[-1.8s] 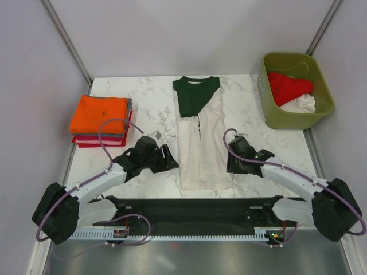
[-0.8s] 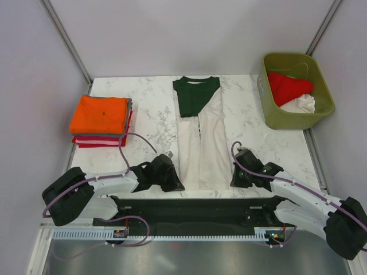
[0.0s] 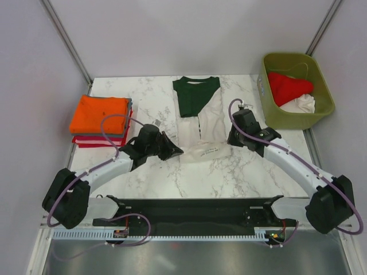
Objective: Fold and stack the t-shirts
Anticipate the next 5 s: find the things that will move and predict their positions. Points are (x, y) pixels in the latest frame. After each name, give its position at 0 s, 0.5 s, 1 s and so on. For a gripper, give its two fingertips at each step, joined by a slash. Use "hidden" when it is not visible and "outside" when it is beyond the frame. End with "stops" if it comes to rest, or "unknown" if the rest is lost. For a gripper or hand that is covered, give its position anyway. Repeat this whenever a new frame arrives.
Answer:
white and green t-shirt: (201, 120) (201, 115) (200, 113) (200, 112) (200, 112) (200, 112) (200, 113) (200, 118) (198, 131) stops
robot's left gripper: (182, 151)/(182, 151) (184, 127)/(184, 127) (181, 119)/(181, 119) (177, 114)/(184, 108) (176, 136)/(184, 131) (179, 143)/(185, 140) (182, 143)/(183, 142) (179, 151)/(179, 151) (169, 166)/(172, 165) (166, 170)/(173, 167) (169, 166)/(174, 164)
robot's right gripper: (229, 140)/(229, 140) (227, 121)/(227, 121) (226, 112)/(226, 112) (220, 107)/(229, 110) (225, 125)/(234, 128) (224, 137)/(232, 140) (223, 142)/(229, 144) (226, 147)/(226, 147) (224, 166)/(230, 168) (220, 170)/(227, 172) (216, 168)/(221, 170)

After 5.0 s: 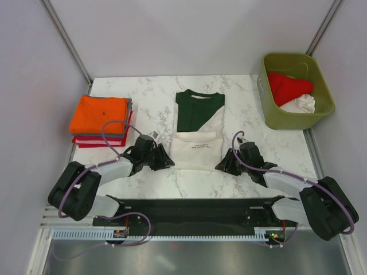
white and green t-shirt: (198, 131) (198, 131) (198, 129) (198, 137) (197, 128) (196, 125) (196, 123) stops
robot's left gripper: (169, 165)/(174, 164) (171, 161)/(171, 161) (174, 158)/(174, 158) (172, 167)/(172, 167) (175, 138)/(175, 138) (173, 103)/(174, 102) (172, 103)/(181, 95) (172, 111)/(182, 105) (170, 113)/(179, 107) (176, 110)/(180, 107) (178, 108)/(178, 108)
robot's right gripper: (216, 168)/(221, 169) (218, 166)/(218, 166) (222, 154)/(222, 154) (228, 165)/(228, 165) (228, 137)/(228, 137) (220, 102)/(221, 102) (216, 104)/(228, 109) (217, 110)/(227, 114) (217, 109)/(224, 112) (217, 110)/(219, 111) (217, 110)/(217, 110)

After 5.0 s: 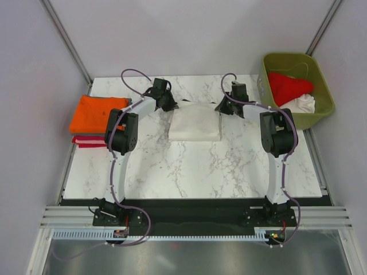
white and green t-shirt: (195, 121) (183, 114) (149, 103) (103, 111) (92, 108) (93, 107) (95, 109) (98, 109) (99, 109) stops
robot's left gripper: (178, 108)/(178, 108) (171, 104)/(171, 104) (129, 79)/(129, 79) (67, 88)/(67, 88) (61, 84)/(61, 84) (63, 85)/(63, 85) (69, 88)/(69, 88) (71, 88)/(71, 88) (77, 89)/(77, 89) (77, 92)/(84, 84) (73, 92)/(80, 83)
robot's right gripper: (217, 110)/(217, 110) (206, 99)/(206, 99) (175, 82)/(175, 82) (119, 97)/(119, 97) (114, 100)/(114, 100) (114, 97)/(114, 97) (118, 97)/(118, 97) (123, 95)/(123, 95) (125, 97)/(125, 97) (127, 95)/(138, 97) (131, 90)/(131, 90)

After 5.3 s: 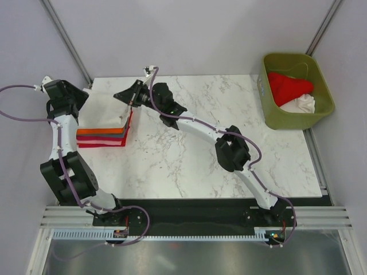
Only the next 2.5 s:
robot's left gripper: (80, 101)/(86, 93) (81, 107)/(85, 99) (79, 115)/(83, 108) (75, 102)/(80, 94) (138, 107)/(147, 103) (153, 151)/(166, 150)
robot's right gripper: (115, 97)/(115, 97) (115, 124)/(115, 124) (124, 127)/(124, 127) (150, 108)/(150, 108) (204, 120)/(204, 120) (226, 146)/(243, 146)

